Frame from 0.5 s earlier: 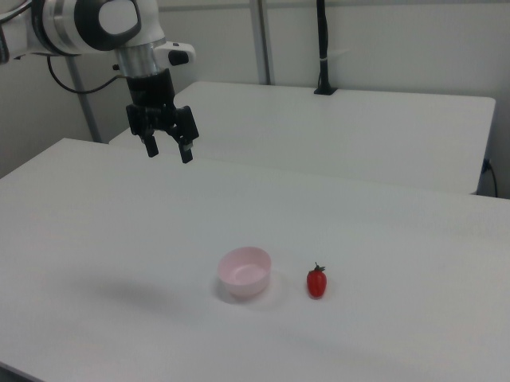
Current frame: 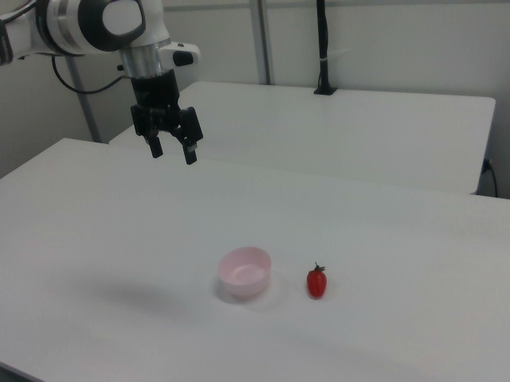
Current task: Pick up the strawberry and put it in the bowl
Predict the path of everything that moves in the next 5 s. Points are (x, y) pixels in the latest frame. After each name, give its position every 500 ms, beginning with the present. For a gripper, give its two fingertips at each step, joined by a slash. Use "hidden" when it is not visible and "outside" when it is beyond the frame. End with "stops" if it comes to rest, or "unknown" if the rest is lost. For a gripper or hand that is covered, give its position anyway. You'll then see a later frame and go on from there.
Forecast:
red strawberry: (316, 283) (316, 283) (316, 283) (316, 283) (316, 283) (316, 283) (316, 282) (317, 282) (317, 281) (314, 279) (282, 267)
gripper: (192, 163)/(161, 157) (192, 163)/(161, 157) (195, 163)/(164, 157) (218, 167)/(183, 162) (276, 201)/(236, 196) (323, 239)/(279, 235) (339, 268)/(299, 265) (332, 275)/(303, 272) (328, 283)/(305, 280) (329, 281)/(310, 278) (324, 266)/(304, 263)

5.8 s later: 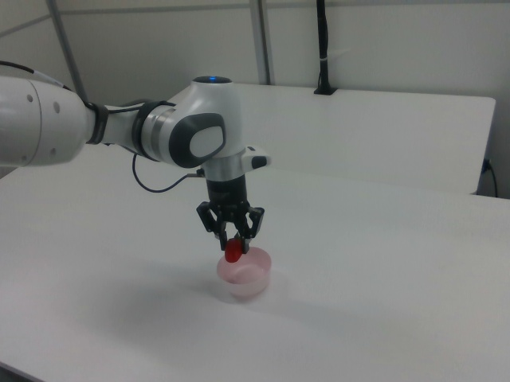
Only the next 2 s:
red strawberry: (233, 248) (240, 266) (244, 276) stops
gripper: (246, 252)/(227, 249) (250, 262)/(231, 260) (262, 237)/(225, 232) (206, 167)/(173, 162) unknown

